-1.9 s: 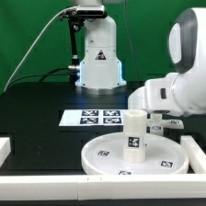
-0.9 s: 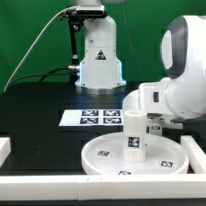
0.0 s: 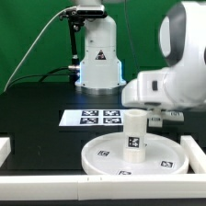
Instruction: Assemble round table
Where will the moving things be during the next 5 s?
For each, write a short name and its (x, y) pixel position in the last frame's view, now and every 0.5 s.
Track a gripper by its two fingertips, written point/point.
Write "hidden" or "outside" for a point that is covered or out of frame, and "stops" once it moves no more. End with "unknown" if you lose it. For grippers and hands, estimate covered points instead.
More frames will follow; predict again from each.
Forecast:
white cross-shaped table base: (156, 115) (145, 97) (122, 89) (105, 85) (87, 70) (87, 43) (81, 45) (75, 56) (73, 67) (57, 94) (49, 101)
gripper: (152, 113)/(161, 114) (139, 91)/(148, 91) (116, 84)/(126, 83) (99, 82)/(109, 81) (77, 76)/(87, 74) (74, 37)/(85, 34) (79, 44)/(89, 40) (66, 57)/(76, 53) (66, 66)/(75, 62) (50, 97)/(59, 92) (45, 105)/(55, 101)

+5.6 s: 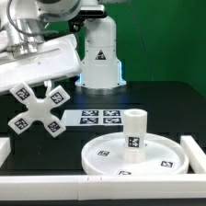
white cross-shaped table base: (39, 110) (45, 120) (52, 125) (45, 137) (42, 143) stops
gripper: (35, 108)/(45, 106) (43, 120)/(52, 117) (51, 128)/(60, 125) (44, 131)/(69, 123) (37, 127)/(66, 118) (27, 113)/(57, 106) stops

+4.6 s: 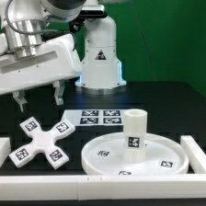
gripper: (28, 112)/(55, 106) (28, 112)/(55, 106) (23, 105)/(52, 100) (19, 102)/(51, 97) (21, 113)/(56, 108) (21, 112)/(55, 108) (21, 125)/(56, 124) (26, 128)/(59, 127) (27, 131)/(59, 131) (19, 139)/(54, 136) (21, 138)/(54, 140)

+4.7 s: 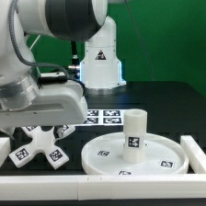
white cross-shaped table base: (42, 143) (42, 143) (42, 143) (42, 143) (42, 143) (42, 143) (42, 143) (42, 143) (42, 143) (40, 141) (38, 140)
gripper: (19, 139)/(54, 136) (20, 139)/(54, 141) (22, 140)/(56, 141) (24, 143)/(58, 145) (24, 143)/(58, 145) (22, 142)/(55, 144) (24, 141)/(57, 142) (23, 141)/(56, 143) (23, 141)/(56, 143) (29, 143)/(63, 144) (26, 143)/(59, 143)

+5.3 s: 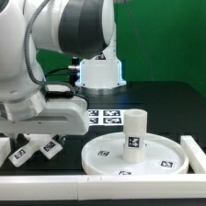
white cross-shaped table base: (38, 141) (37, 141) (37, 141) (37, 141) (37, 141) (47, 129) (58, 109) (69, 89) (101, 84) (119, 85) (130, 92)
gripper: (24, 142)/(57, 142) (20, 142)/(53, 143) (25, 145)/(57, 146) (28, 144)/(52, 146) (29, 144)/(50, 146) (38, 133)/(61, 134) (41, 110)/(66, 110) (47, 99)/(72, 101) (93, 96)/(117, 100) (100, 88)/(123, 94) (113, 93)/(136, 100)

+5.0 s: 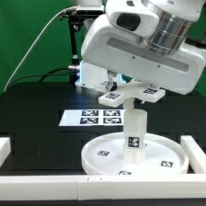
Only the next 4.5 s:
white cross-shaped table base: (130, 92) (138, 97) (138, 103) (137, 103) (137, 105) stops
gripper: (113, 93)/(136, 100) (122, 99)/(144, 105) (122, 103)/(144, 109) (117, 101)/(148, 111) (126, 100)/(158, 109) (128, 84)/(161, 92) (123, 86)/(158, 94) (130, 86)/(167, 90) (137, 80)/(175, 84) (133, 86)/(171, 88)

